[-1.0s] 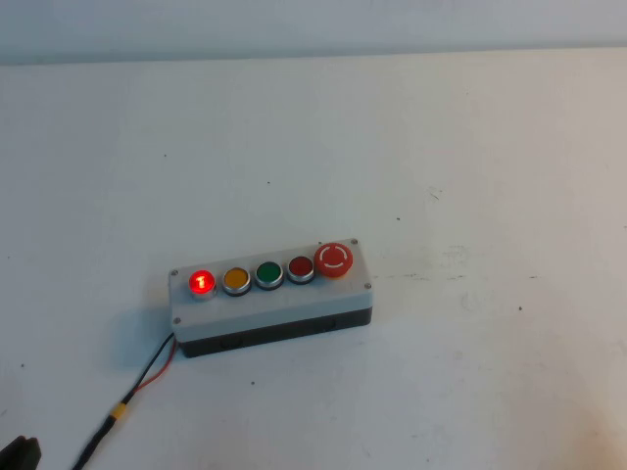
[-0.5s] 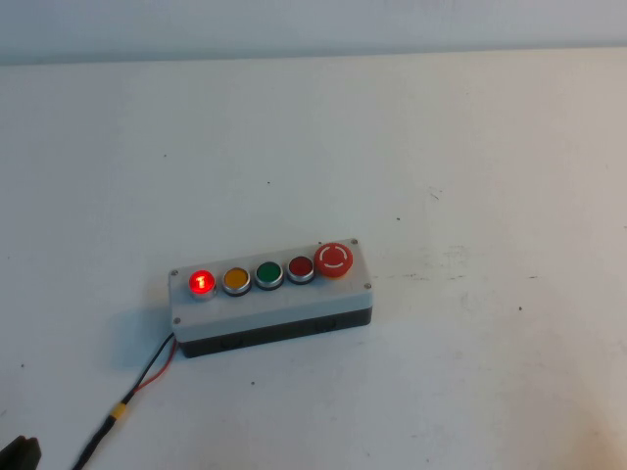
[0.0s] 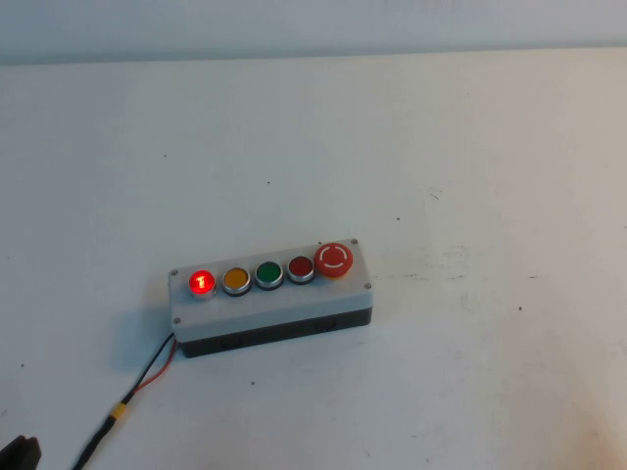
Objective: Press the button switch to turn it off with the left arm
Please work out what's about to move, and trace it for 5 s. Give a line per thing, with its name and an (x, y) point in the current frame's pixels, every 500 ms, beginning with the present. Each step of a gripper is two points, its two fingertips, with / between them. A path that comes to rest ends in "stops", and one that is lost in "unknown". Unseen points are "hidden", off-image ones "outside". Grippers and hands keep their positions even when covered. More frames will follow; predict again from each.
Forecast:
robot's left gripper: (26, 456)/(26, 456) (24, 412)/(24, 412) (41, 370)/(41, 370) (137, 312)/(137, 312) (204, 258)/(204, 258) (201, 271)/(201, 271) (206, 267)/(206, 267) (200, 250)/(200, 250) (124, 219)/(124, 219) (79, 307)/(79, 307) (51, 281)/(51, 281)

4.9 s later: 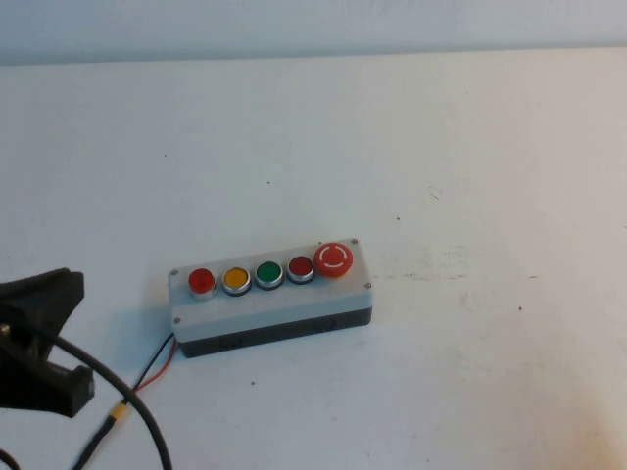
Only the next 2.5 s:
robot's left gripper: (69, 287)/(69, 287) outside (31, 431)/(31, 431) (44, 459)/(44, 459) stops

